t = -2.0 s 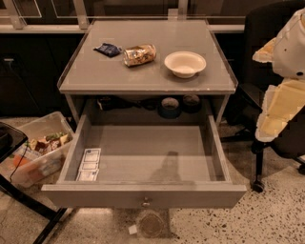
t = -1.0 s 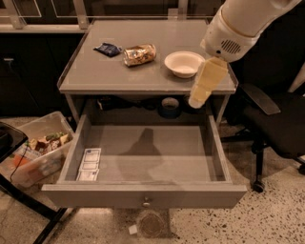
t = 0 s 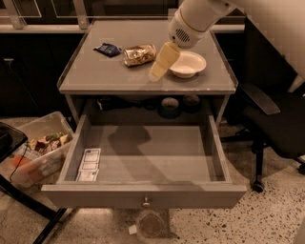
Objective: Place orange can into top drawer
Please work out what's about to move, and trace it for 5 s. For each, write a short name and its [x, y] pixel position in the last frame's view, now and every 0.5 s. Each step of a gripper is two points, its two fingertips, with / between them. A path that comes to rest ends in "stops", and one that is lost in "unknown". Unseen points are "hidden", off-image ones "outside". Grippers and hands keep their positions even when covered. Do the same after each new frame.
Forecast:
robot gripper with yellow fingers: [153, 79]/[172, 32] [146, 75]/[168, 33] [138, 71]/[164, 33] [134, 65]/[163, 35] [127, 57]/[163, 36] [122, 51]/[165, 39] [116, 47]/[163, 42] [113, 46]/[161, 45] [112, 47]/[159, 47] [114, 50]/[160, 48] [115, 53]/[160, 51]

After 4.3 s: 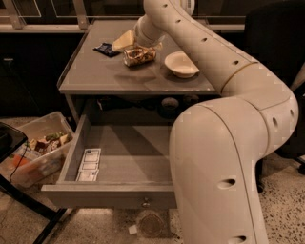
orange can: [140, 55] [140, 55] [139, 54] [138, 52] [137, 51] [144, 43] [155, 49] [167, 66] [181, 91] [193, 104] [187, 114]
robot gripper with yellow fingers: [113, 49]/[161, 48] [115, 52]/[160, 50] [116, 53]/[159, 50] [118, 53]/[156, 49] [121, 53]/[154, 47] [129, 46]/[160, 41] [139, 52]/[172, 46] [150, 69]/[185, 64] [163, 95]/[201, 91] [174, 108]/[214, 101] [168, 119]/[208, 112]

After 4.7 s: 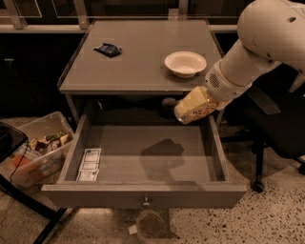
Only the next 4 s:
orange can: [197, 108] [182, 118] [168, 127] [152, 133] [138, 132] [140, 135] [143, 138] [145, 142] [150, 146]
robot gripper with yellow fingers: [177, 113]/[218, 105] [164, 122]/[203, 116] [150, 130]/[188, 127] [135, 135]/[171, 133] [121, 135]/[156, 132] [121, 138]/[157, 135] [124, 142]/[161, 137] [126, 145]/[163, 140] [122, 146]/[172, 138]

